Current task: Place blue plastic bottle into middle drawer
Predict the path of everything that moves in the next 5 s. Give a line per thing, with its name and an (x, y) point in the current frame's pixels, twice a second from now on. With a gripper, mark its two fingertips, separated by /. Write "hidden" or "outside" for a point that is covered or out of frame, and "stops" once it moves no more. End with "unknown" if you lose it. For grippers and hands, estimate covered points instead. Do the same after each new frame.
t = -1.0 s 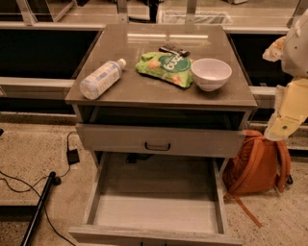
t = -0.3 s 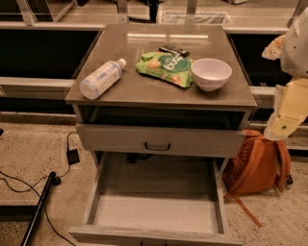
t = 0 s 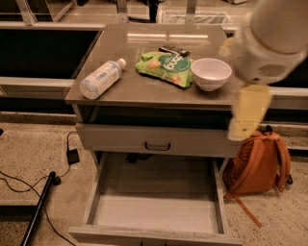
clear plastic bottle with blue label: (102, 79) (102, 79) (102, 79) (102, 79) (102, 79) (102, 79) (102, 79) (102, 80) (103, 82) (118, 80) (142, 89)
robot gripper with yellow fingers: (236, 137)/(220, 51) (198, 152)/(160, 67) (185, 151)/(137, 68) (170, 107)/(112, 52) (153, 81)/(93, 44) (135, 81)/(83, 53) (121, 89)/(80, 68) (110, 93)/(83, 78) (109, 96)/(86, 80) (118, 97)/(98, 76) (135, 110)/(121, 82)

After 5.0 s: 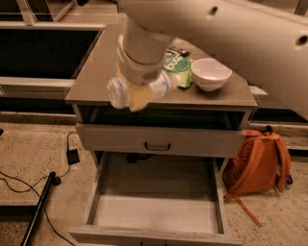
clear plastic bottle with blue label: (142, 89) (160, 128) (162, 140) (165, 145) (173, 151) (181, 157) (188, 165) (191, 174) (186, 184) (184, 194) (184, 197)
robot gripper with yellow fingers: (135, 110)/(121, 82) (151, 147)/(142, 117) (152, 158)/(145, 127) (156, 160)/(151, 131) (165, 163)/(164, 136) (173, 167)/(176, 143) (180, 175)/(183, 152) (184, 183)/(187, 161) (180, 193)/(184, 170) (179, 202)/(182, 179) (178, 205)/(182, 182)

